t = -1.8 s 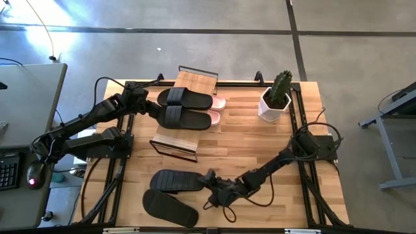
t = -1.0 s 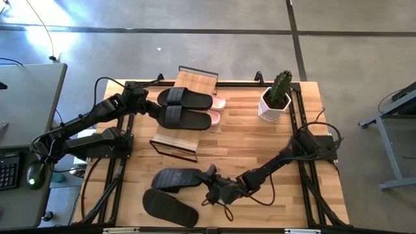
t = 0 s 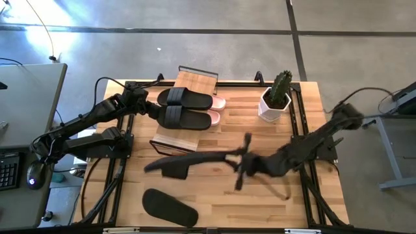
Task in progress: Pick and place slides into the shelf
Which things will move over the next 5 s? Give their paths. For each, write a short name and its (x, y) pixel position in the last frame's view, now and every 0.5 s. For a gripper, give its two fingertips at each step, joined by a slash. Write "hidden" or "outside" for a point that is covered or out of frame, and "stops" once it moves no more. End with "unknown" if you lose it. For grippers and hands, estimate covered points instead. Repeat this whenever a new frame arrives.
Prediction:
black slide sandal: (185, 162) (223, 147) (248, 149) (245, 159) (236, 150) (231, 152) (226, 156) (222, 158) (222, 158) (224, 158) (229, 157)
robot's right gripper: (217, 156)/(217, 154) (259, 127)/(259, 126) (274, 151)/(275, 151) (265, 161)/(265, 162) (256, 155)/(256, 155) (250, 156)/(250, 157) (247, 161)/(247, 162) (242, 163)/(243, 163) (243, 161)/(246, 162) (245, 161)/(247, 162) (251, 158)/(255, 157)

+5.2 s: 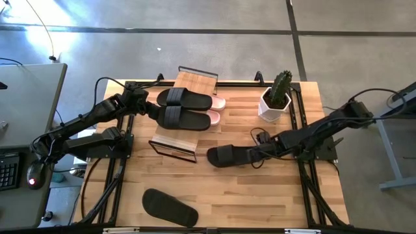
black slide sandal: (233, 156) (233, 155) (232, 156) (233, 156) (233, 156) (231, 156) (223, 157) (220, 157) stops
robot's right gripper: (256, 155)/(260, 154) (256, 154)/(260, 152) (254, 155)/(260, 152) (258, 155)/(264, 151) (272, 155)/(272, 155) (261, 153)/(261, 153) (250, 156)/(250, 156) (248, 162)/(248, 162) (245, 163)/(245, 163) (250, 159)/(250, 159) (253, 155)/(253, 155)

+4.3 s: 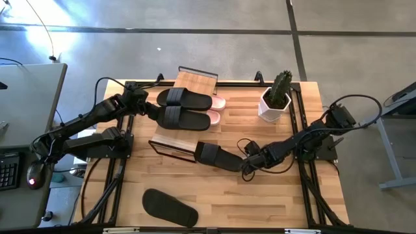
robot's left gripper: (154, 106)/(154, 106) (154, 101)/(154, 101) (147, 103)/(147, 103) (146, 119)/(146, 119) (120, 140)/(120, 140) (110, 133)/(110, 133) (127, 65)/(127, 65) (175, 93)/(175, 93) (166, 169)/(166, 169) (148, 191)/(148, 191) (140, 191)/(140, 191)
robot's right gripper: (249, 160)/(249, 160) (253, 156)/(253, 156) (252, 155)/(252, 155) (252, 155)/(252, 155) (252, 154)/(252, 154) (251, 153)/(251, 153) stops

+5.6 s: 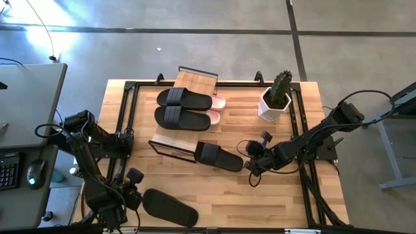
black slide sandal: (170, 208) (170, 208) (170, 208) (170, 208) (168, 208) (170, 209) (174, 212) (179, 209) stops
robot's left gripper: (136, 191)/(136, 191) (139, 189)/(139, 189) (137, 191)/(137, 191) (138, 190)/(137, 190) (144, 191)/(142, 193) (142, 193)/(137, 196) (146, 201)/(142, 204) (155, 198)/(151, 201) stops
robot's right gripper: (247, 146)/(247, 146) (242, 150)/(242, 150) (240, 149)/(240, 149) (238, 149)/(238, 149) (238, 149)/(238, 149) (238, 149)/(238, 149) (238, 149)/(238, 149) (233, 158)/(233, 157) (225, 189)/(225, 189) (216, 188)/(216, 188) (218, 196)/(218, 196)

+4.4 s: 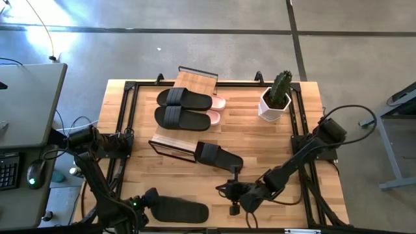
robot's left gripper: (155, 201)/(150, 203) (155, 199)/(150, 202) (156, 199)/(152, 202) (165, 195)/(162, 199) (170, 200)/(168, 203) (152, 190)/(152, 190) (139, 154)/(139, 154) (136, 138)/(136, 139) (136, 138)/(136, 139) (138, 137)/(137, 138) (138, 135)/(138, 135)
robot's right gripper: (217, 188)/(217, 188) (217, 192)/(217, 192) (219, 193)/(219, 193) (215, 195)/(214, 192) (218, 203)/(216, 197) (210, 202)/(208, 199) (210, 209)/(208, 206) (210, 212)/(209, 209) (210, 209)/(208, 206) (212, 212)/(209, 209) (213, 217)/(209, 215)

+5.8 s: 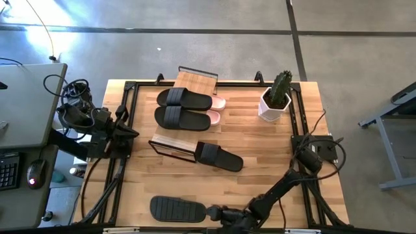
black slide sandal: (177, 209) (177, 209) (177, 209) (176, 208) (175, 206) (173, 204) (182, 186) (194, 165) (245, 144) (240, 173) (236, 202)
robot's right gripper: (208, 213)/(203, 212) (204, 212)/(199, 210) (202, 216)/(198, 214) (201, 213)/(198, 211) (199, 211)/(197, 210) (195, 209)/(194, 208) (192, 203)/(192, 203) (227, 175)/(228, 173) (285, 152)/(285, 150) (300, 177)/(299, 175) (263, 213)/(263, 211)

